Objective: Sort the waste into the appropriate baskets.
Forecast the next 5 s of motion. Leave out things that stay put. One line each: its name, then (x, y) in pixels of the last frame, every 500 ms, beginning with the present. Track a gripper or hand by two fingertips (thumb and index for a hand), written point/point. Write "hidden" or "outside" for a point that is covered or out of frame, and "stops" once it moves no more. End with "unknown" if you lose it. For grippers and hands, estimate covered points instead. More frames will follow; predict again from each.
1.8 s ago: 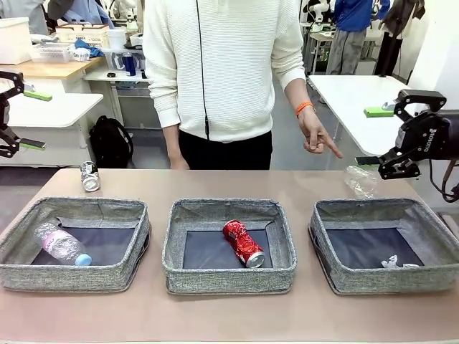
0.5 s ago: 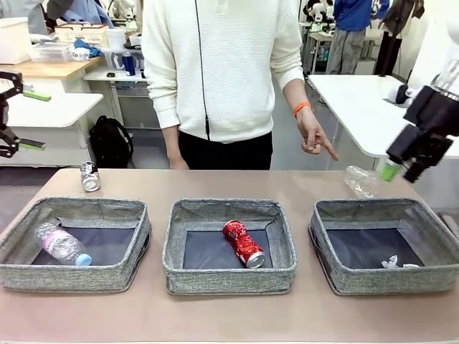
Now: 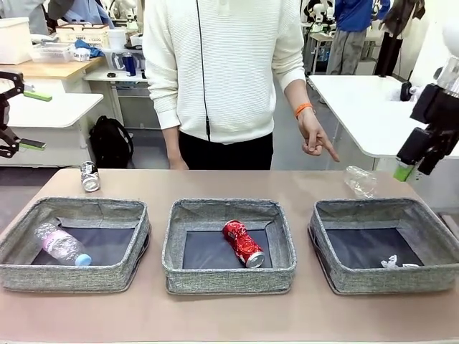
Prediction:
clear plastic cup: (361, 182) (361, 182) (361, 182) (361, 182) (361, 182) (359, 182) (358, 183) (360, 184) (360, 184) (361, 183) (367, 173)
hand on the right: (311, 149)/(339, 161) (312, 149)/(339, 161) (313, 149)/(339, 161) (313, 149)/(340, 161) (312, 149)/(339, 160) (311, 148)/(337, 160) (311, 149)/(337, 161) (311, 149)/(337, 161) (311, 149)/(337, 161) (309, 148)/(336, 161) (290, 148)/(303, 157)
robot's right gripper: (425, 174)/(400, 178) (415, 152)/(389, 155) (397, 153)/(372, 153) (391, 156)/(367, 156) (381, 165)/(358, 165) (368, 176)/(345, 174) (369, 179)/(346, 177) (366, 183)/(351, 182) (365, 182)/(353, 182) (362, 181)/(357, 180) (368, 172)/(363, 172)

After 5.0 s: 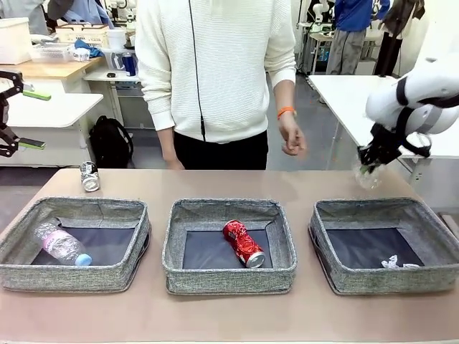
clear plastic cup: (367, 173) (397, 161) (410, 155) (396, 132) (354, 119) (306, 111) (262, 85) (236, 57) (230, 62) stops
hand on the left: (183, 175)/(177, 184) (173, 174)/(167, 184) (166, 175)/(161, 185) (168, 174)/(163, 184) (178, 174)/(172, 184) (190, 174)/(183, 183) (198, 173)/(192, 182) (201, 171)/(194, 181) (200, 170)/(193, 180) (194, 171)/(187, 180) (186, 170)/(178, 180)
hand on the right: (290, 148)/(303, 157) (264, 166)/(272, 175) (250, 174)/(256, 183) (252, 174)/(258, 183) (259, 174)/(264, 184) (266, 175)/(272, 184) (274, 175)/(278, 184) (279, 176)/(283, 185) (278, 175)/(283, 185) (269, 175)/(274, 184) (261, 174)/(267, 183)
robot's right gripper: (368, 172)/(363, 172) (411, 134)/(403, 134) (409, 151)/(401, 151) (398, 135)/(389, 135) (334, 105)/(324, 105) (285, 109)/(275, 109) (265, 89)/(254, 89) (238, 61)/(227, 60) (235, 66)/(224, 64) stops

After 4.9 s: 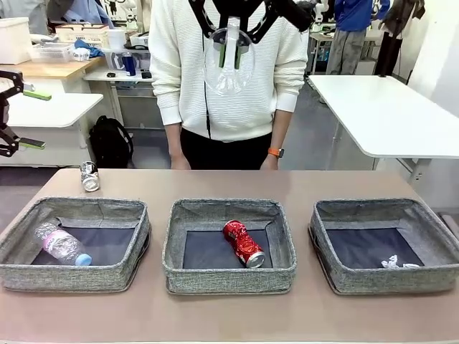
clear plastic cup: (229, 62) (229, 62) (229, 62) (216, 69) (152, 107) (120, 138) (79, 161) (80, 178) (95, 203) (111, 231) (107, 236)
hand on the left: (189, 171)/(183, 181) (171, 167)/(156, 177) (152, 163)/(130, 174) (137, 159)/(108, 171) (136, 158)/(106, 171) (138, 158)/(109, 171) (135, 158)/(106, 171) (135, 160)/(108, 174) (136, 161)/(110, 176) (137, 163)/(112, 178) (175, 154)/(162, 158)
robot's left gripper: (52, 101)/(46, 143) (52, 101)/(46, 143) (52, 101)/(46, 143) (51, 102)/(45, 144) outside outside outside stops
robot's right gripper: (235, 65)/(224, 64) (235, 65)/(224, 64) (235, 65)/(224, 64) (233, 66)/(222, 64) (153, 104)/(143, 102) (122, 132)/(112, 131) (68, 146)/(58, 147) (86, 179)/(79, 183) (96, 163)/(66, 177) (93, 162)/(64, 174) (98, 150)/(62, 160)

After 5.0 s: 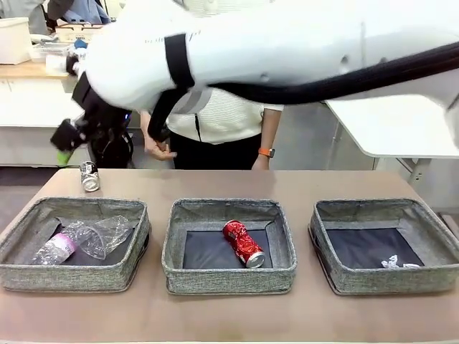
hand on the left: (175, 154)/(162, 158) (171, 161)/(161, 167) (167, 168)/(159, 175) (166, 172)/(160, 181) (173, 173)/(167, 182) (181, 173)/(175, 182) (183, 173)/(177, 182) (183, 172)/(177, 181) (181, 170)/(175, 179) (172, 164)/(164, 169) (151, 152)/(131, 157)
hand on the right: (252, 174)/(258, 183) (248, 173)/(253, 183) (243, 172)/(249, 182) (242, 172)/(248, 181) (250, 173)/(255, 182) (258, 174)/(263, 183) stops
robot's right gripper: (98, 150)/(62, 160) (168, 118)/(126, 97) (267, 190)/(240, 156) (261, 176)/(235, 137) (321, 140)/(332, 86) (411, 186)/(426, 139) (405, 186)/(420, 140) stops

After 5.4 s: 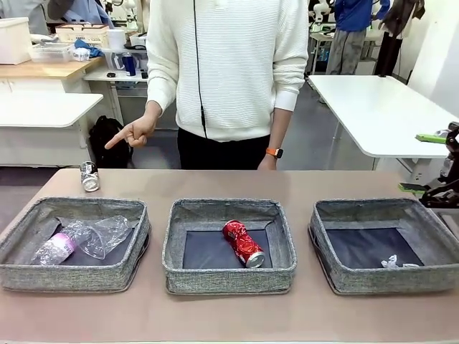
black and silver can: (90, 176) (90, 176) (90, 176) (90, 176) (90, 176) (90, 176) (90, 176) (90, 176) (89, 177) (86, 176) (82, 171)
robot's left gripper: outside outside (70, 140)/(55, 161) (79, 143)/(56, 143) (82, 150)/(60, 151) (89, 173)/(64, 173) (99, 171)/(73, 172) (101, 174)/(75, 176) (91, 179)/(88, 179) (95, 178)/(85, 179) (88, 169)/(78, 170)

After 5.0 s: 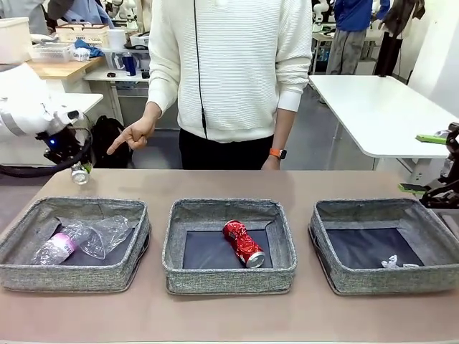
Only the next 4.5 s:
black and silver can: (82, 171) (36, 146) (15, 166) (20, 161) (86, 127) (188, 83) (218, 51) (224, 47) stops
hand on the left: (134, 145)/(108, 153) (165, 164)/(155, 169) (164, 171)/(158, 178) (169, 172)/(163, 180) (177, 172)/(172, 180) (186, 171)/(180, 180) (187, 172)/(181, 181) (187, 172)/(181, 181) (189, 168)/(183, 174) (202, 148)/(195, 154)
hand on the right: (262, 174)/(268, 183) (254, 173)/(260, 182) (250, 172)/(255, 181) (251, 171)/(256, 181) (256, 172)/(262, 181) (264, 172)/(270, 181) stops
robot's left gripper: (88, 169)/(78, 170) (53, 132)/(42, 136) (20, 171)/(10, 179) (24, 167)/(14, 175) (106, 130)/(86, 136) (205, 83)/(180, 90) (241, 48)/(215, 57) stops

